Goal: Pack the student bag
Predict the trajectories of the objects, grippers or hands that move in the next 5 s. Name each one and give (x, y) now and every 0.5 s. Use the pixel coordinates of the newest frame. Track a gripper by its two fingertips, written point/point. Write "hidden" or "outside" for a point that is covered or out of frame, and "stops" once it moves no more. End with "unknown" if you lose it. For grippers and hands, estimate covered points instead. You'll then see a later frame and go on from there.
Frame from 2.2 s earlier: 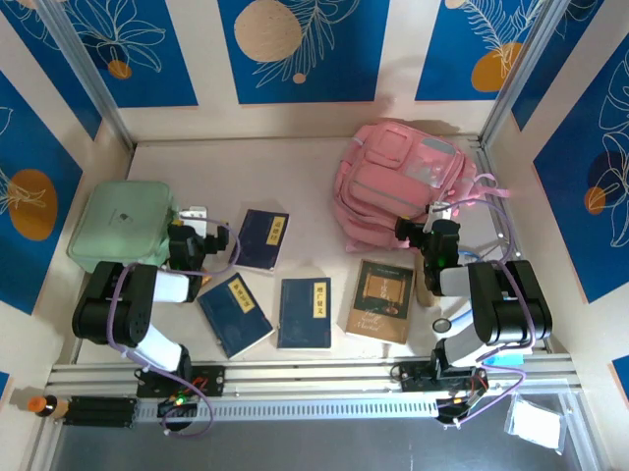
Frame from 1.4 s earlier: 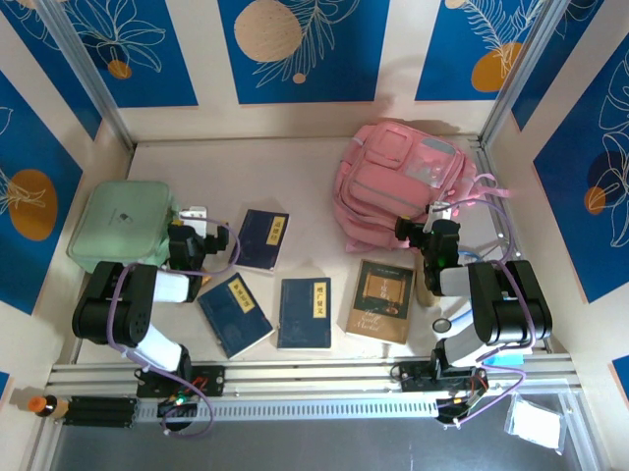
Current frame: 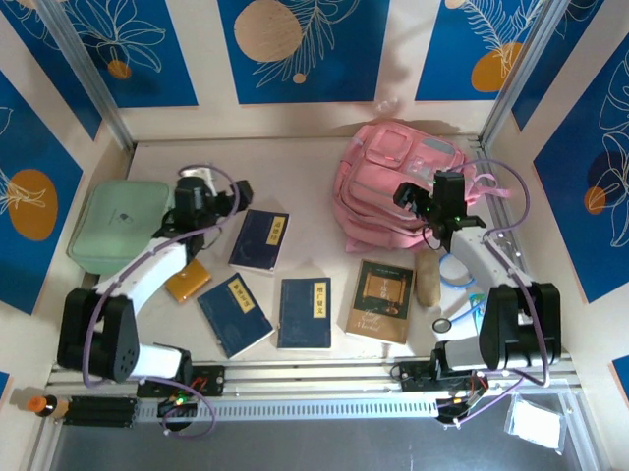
pink backpack: (401, 184) (398, 184) (385, 184) (387, 184) (363, 184) (342, 188) (332, 192) (330, 192) (326, 191) stops
robot's left gripper: (217, 196)/(245, 186) (303, 220)/(323, 210) (307, 207)/(328, 197) (310, 201)/(321, 198) (303, 187)/(304, 186) (267, 182)/(268, 182) (262, 188)/(263, 188) (261, 189)/(262, 189) (243, 170)/(268, 166) (286, 233)/(307, 234) (303, 241)/(314, 242)
robot's right gripper: (405, 194)/(434, 209) (390, 210)/(412, 229) (360, 209)/(379, 226) (369, 208)/(388, 225) (378, 209)/(398, 227) (398, 215)/(408, 230) (383, 213)/(390, 225) (382, 222)/(382, 223) (369, 220)/(369, 220) (359, 220)/(360, 220) (360, 220)/(361, 220)

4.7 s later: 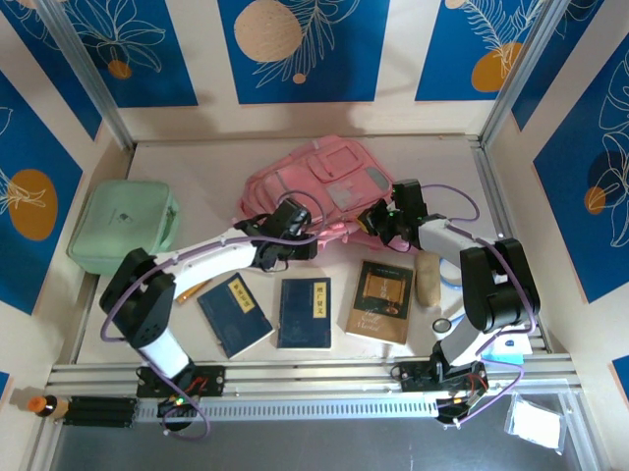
robot's left gripper: (297, 247)/(310, 248) (300, 229)/(314, 230) (298, 237)/(316, 238) (326, 245)/(338, 247) (330, 237)/(340, 239) (329, 235)/(335, 236) (330, 234)/(331, 235) (317, 239)/(318, 239) (286, 236)/(286, 236) (284, 232)/(290, 233) (285, 234)/(291, 235)

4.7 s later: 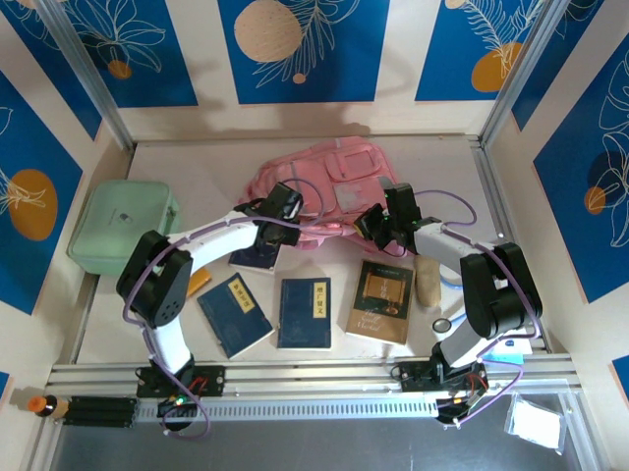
pink backpack: (323, 191) (323, 191) (323, 191) (323, 191) (326, 191) (337, 188) (344, 183) (351, 187) (357, 192) (359, 194) (362, 197)
dark navy book with yellow label: (259, 240) (259, 240) (259, 240) (259, 240) (260, 241) (262, 246) (267, 252) stops
robot's left gripper: (285, 231)/(291, 233) (284, 239)/(290, 241) (283, 239)/(291, 242) (284, 237)/(292, 239) (286, 238)/(288, 238) (271, 228)/(271, 228) (290, 217)/(290, 217) (327, 235)/(328, 235) (341, 245)/(341, 245) (333, 252)/(333, 252) (295, 235)/(296, 235)
robot's right gripper: (357, 225)/(358, 226) (358, 225)/(358, 226) (358, 226)/(358, 226) (358, 226)/(358, 226) (358, 226)/(358, 226) (374, 222)/(374, 222) (387, 187)/(399, 201) (367, 220)/(377, 238) (354, 230)/(363, 249) (358, 246)/(359, 248) (371, 250)/(371, 251)

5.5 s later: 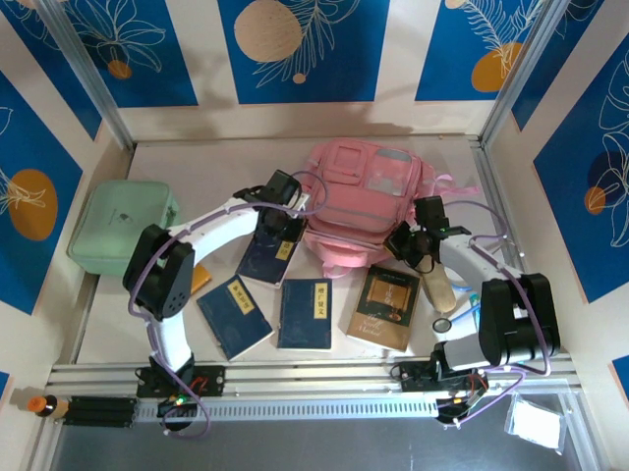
pink backpack: (364, 201) (355, 199) (355, 197) (355, 195) (355, 195) (355, 195) (355, 193) (349, 191) (344, 188) stops
robot's left gripper: (297, 235)/(297, 235) (321, 253)/(321, 253) (340, 249)/(341, 249) (347, 254)/(348, 254) (348, 254)/(348, 254) (341, 255)/(342, 255) (314, 238)/(314, 238) (294, 214)/(294, 214) (275, 203)/(290, 204) (254, 216)/(282, 214) (296, 236)/(325, 237)
robot's right gripper: (388, 246)/(389, 247) (405, 227)/(406, 228) (417, 212)/(429, 228) (376, 242)/(386, 263) (368, 244)/(378, 264) (373, 253)/(376, 258) (377, 251)/(379, 256) (374, 245)/(376, 249) (348, 240)/(355, 251) (351, 239)/(370, 252) (371, 272)/(393, 284)

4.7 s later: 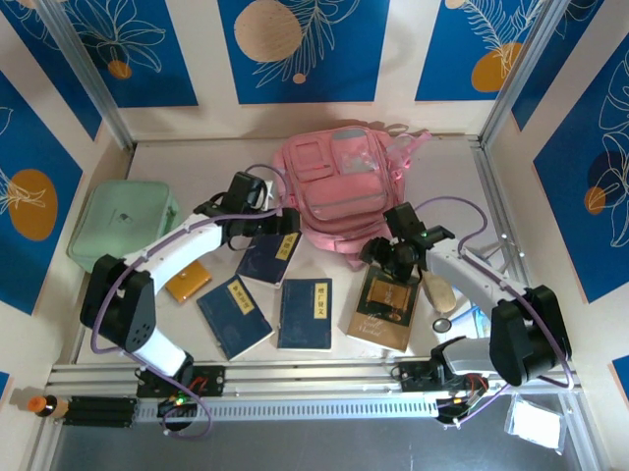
brown and black book: (384, 307) (382, 303) (379, 300) (375, 296) (374, 296) (374, 298) (374, 298) (367, 293) (357, 272) (346, 248) (338, 210)
robot's left gripper: (267, 226)/(296, 223) (310, 246)/(339, 248) (332, 249)/(357, 249) (341, 272)/(362, 271) (350, 274)/(367, 272) (352, 275)/(369, 273) (356, 275)/(368, 274) (357, 274)/(367, 274) (347, 274)/(354, 274) (341, 261)/(345, 260) (312, 180)/(315, 178)
robot's right gripper: (367, 260)/(389, 272) (368, 270)/(390, 283) (367, 259)/(386, 272) (395, 271)/(411, 282) (397, 282)/(407, 288) (397, 284)/(406, 289) (395, 289)/(403, 294) (383, 279)/(389, 284) (383, 272)/(389, 277) (380, 246)/(397, 260) (369, 207)/(383, 227)

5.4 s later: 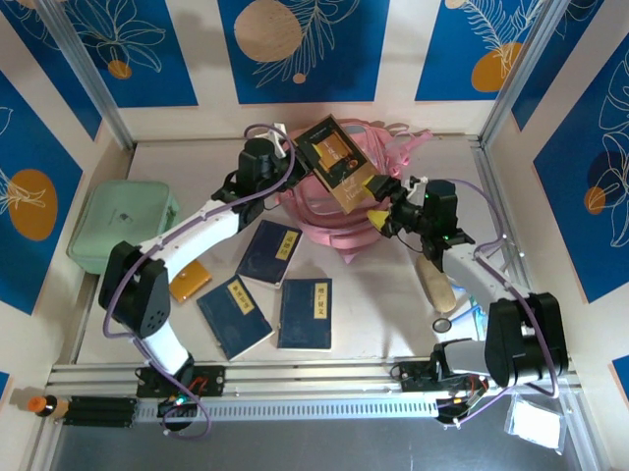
brown and black book: (336, 164) (332, 173) (328, 182) (332, 191) (363, 196) (394, 202) (419, 207) (421, 208) (431, 210) (442, 213) (423, 212)
robot's left gripper: (315, 154)/(318, 151) (312, 156)/(313, 153) (306, 171)/(308, 167) (298, 188)/(300, 183) (289, 200)/(316, 193) (321, 194)/(342, 209) (335, 204)/(346, 218) (335, 207)/(340, 215) (343, 203)/(343, 203) (344, 179)/(344, 179) (349, 174)/(350, 174)
robot's right gripper: (363, 186)/(369, 211) (352, 182)/(352, 208) (352, 184)/(351, 201) (351, 201)/(351, 204) (387, 198)/(388, 201) (431, 208)/(433, 210) (439, 218)/(440, 221) (438, 220)/(440, 223) (450, 223)/(451, 225) (460, 226)/(462, 228) (435, 226)/(436, 228)

